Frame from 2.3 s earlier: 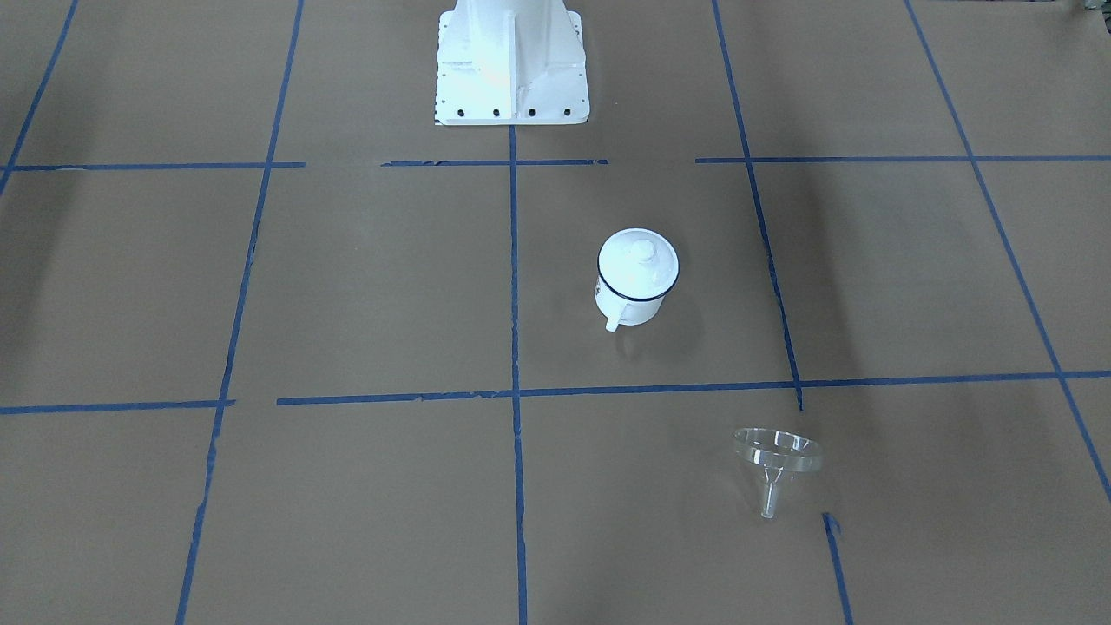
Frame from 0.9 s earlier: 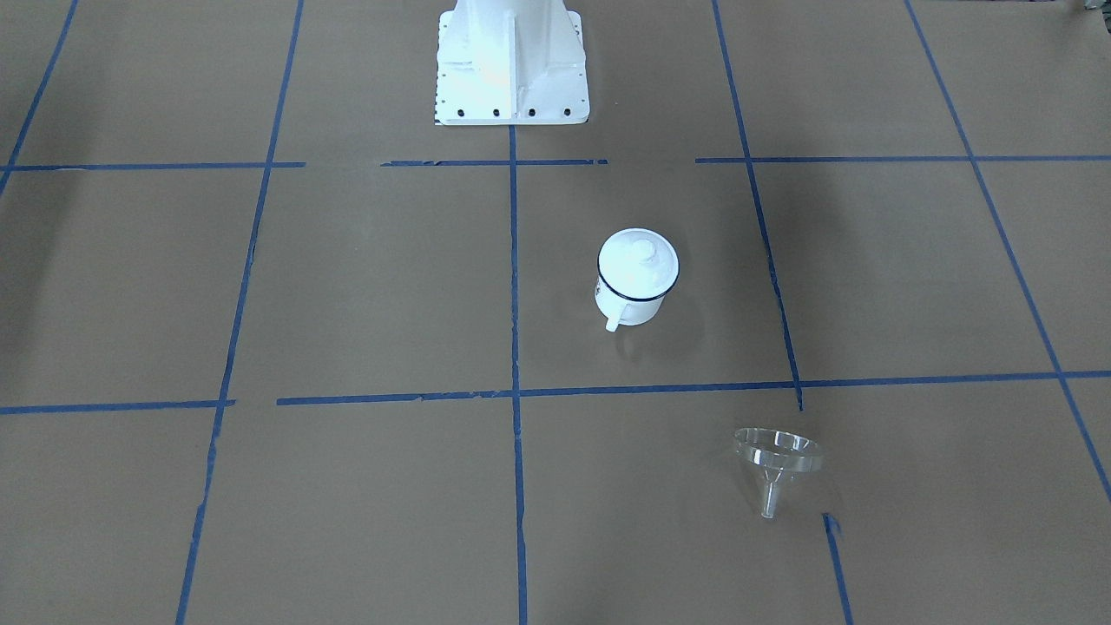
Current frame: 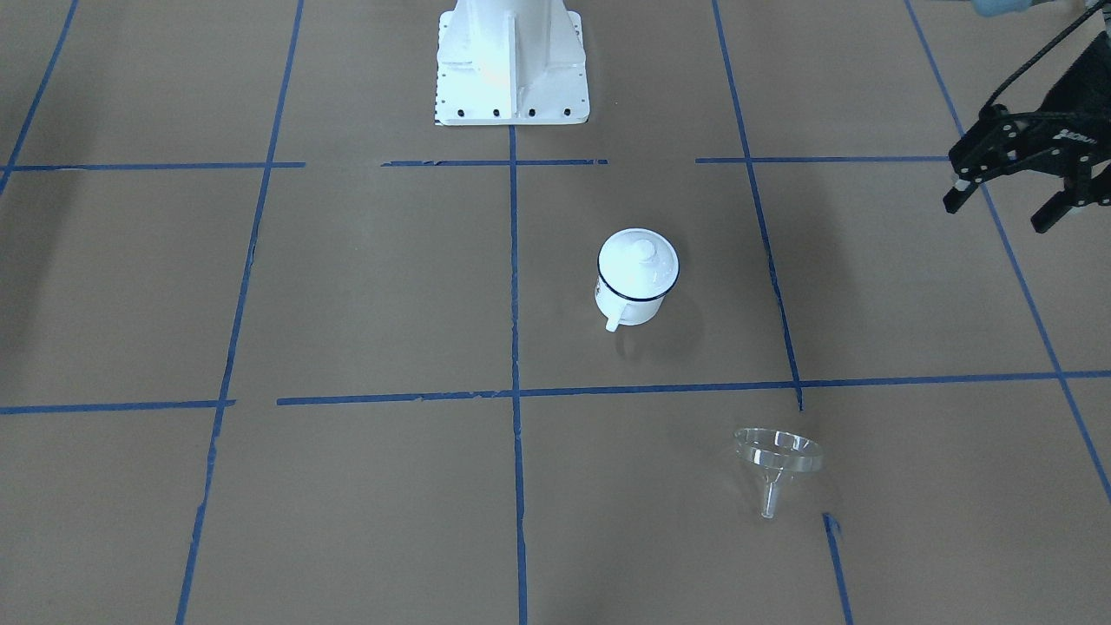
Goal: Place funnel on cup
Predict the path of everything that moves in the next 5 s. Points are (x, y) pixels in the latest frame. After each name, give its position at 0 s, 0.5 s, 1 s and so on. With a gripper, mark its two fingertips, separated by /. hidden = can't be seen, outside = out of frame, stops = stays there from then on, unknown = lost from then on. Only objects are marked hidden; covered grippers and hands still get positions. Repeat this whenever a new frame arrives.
robot's left gripper: (1030, 227)/(949, 209) (866, 223)/(790, 203) (758, 219)/(687, 199) (686, 223)/(619, 213) (677, 243)/(615, 238) (673, 252)/(622, 249) (667, 253)/(624, 250) (664, 254)/(621, 250) (662, 257)/(622, 253) (658, 256)/(624, 254) (654, 251)/(629, 249)

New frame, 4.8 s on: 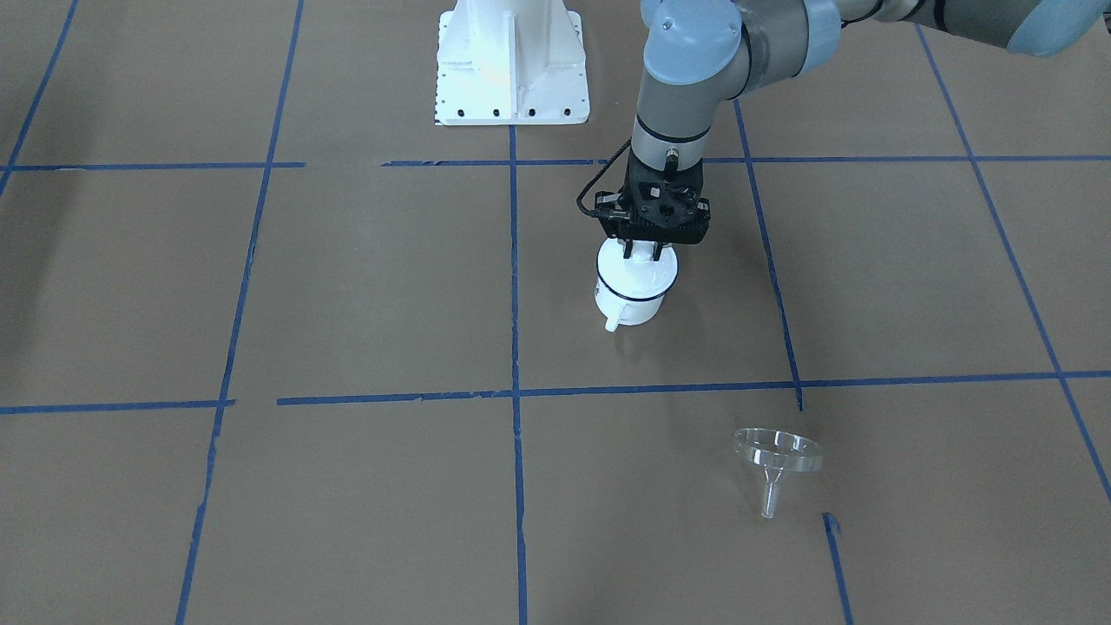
white round lid: (637, 262) (668, 257) (700, 252) (719, 257) (732, 268) (745, 279) stops
robot's left gripper: (653, 255)/(628, 253) (661, 238)/(635, 235) (705, 236)/(677, 231) (774, 251)/(749, 245) (783, 268)/(760, 264) (768, 272)/(746, 268) (774, 273)/(725, 264) (783, 287)/(721, 277) (801, 335)/(739, 341) (788, 386)/(747, 409) (792, 431)/(764, 463)

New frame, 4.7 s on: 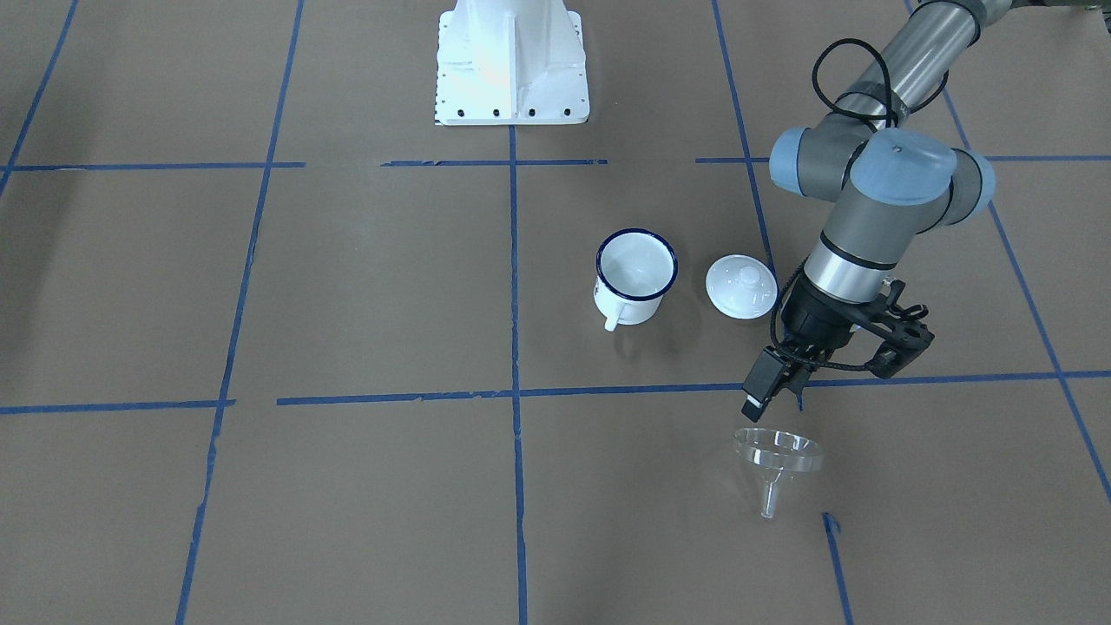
clear funnel: (776, 464) (776, 464) (776, 464) (776, 464) (776, 464) (776, 464) (776, 464) (777, 456) (781, 397) (785, 320) (737, 283)
robot's left gripper: (790, 404)/(755, 430) (793, 438)/(766, 471) (790, 442)/(764, 474) (775, 451)/(759, 470) (770, 455)/(758, 468) (765, 457)/(757, 466) (761, 456)/(754, 464) (756, 459)/(755, 460) (747, 422)/(745, 423) (752, 321)/(750, 322) (707, 260)/(704, 260)

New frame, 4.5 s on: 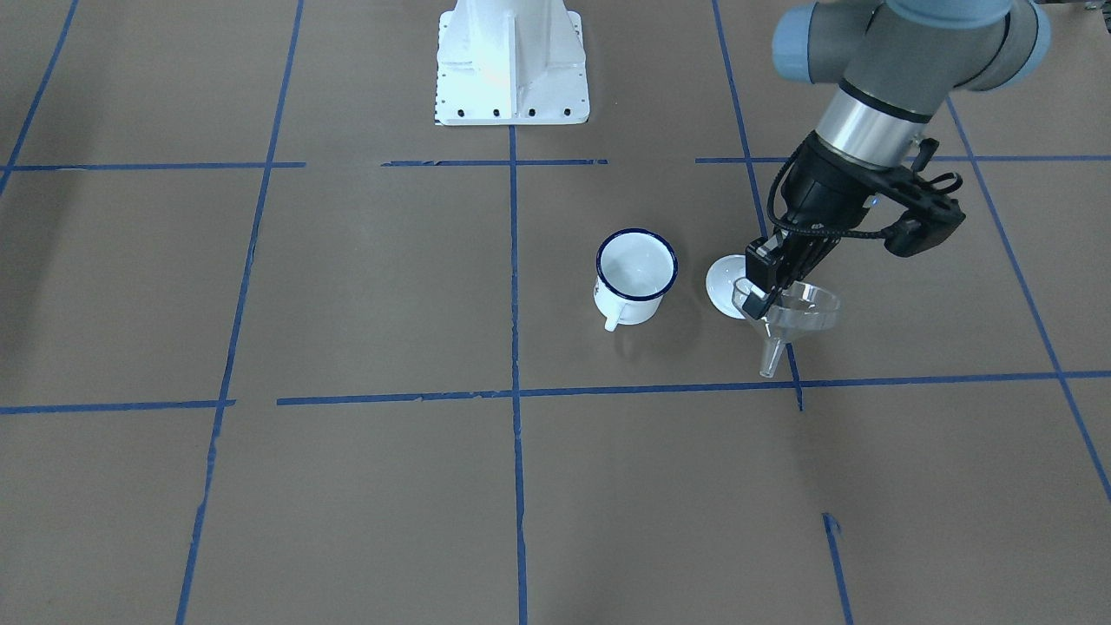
clear funnel: (785, 318) (736, 282) (687, 247) (642, 216) (642, 224) (641, 236) (640, 249) (639, 259) stops
robot's left gripper: (752, 319)/(750, 320) (705, 258)/(702, 259) (627, 212)/(624, 213) (596, 216)/(593, 216) (599, 223)/(596, 223) (621, 235)/(586, 239) (641, 222)/(574, 226) (724, 249)/(656, 240) (947, 286)/(873, 274) outside/(1059, 271) outside

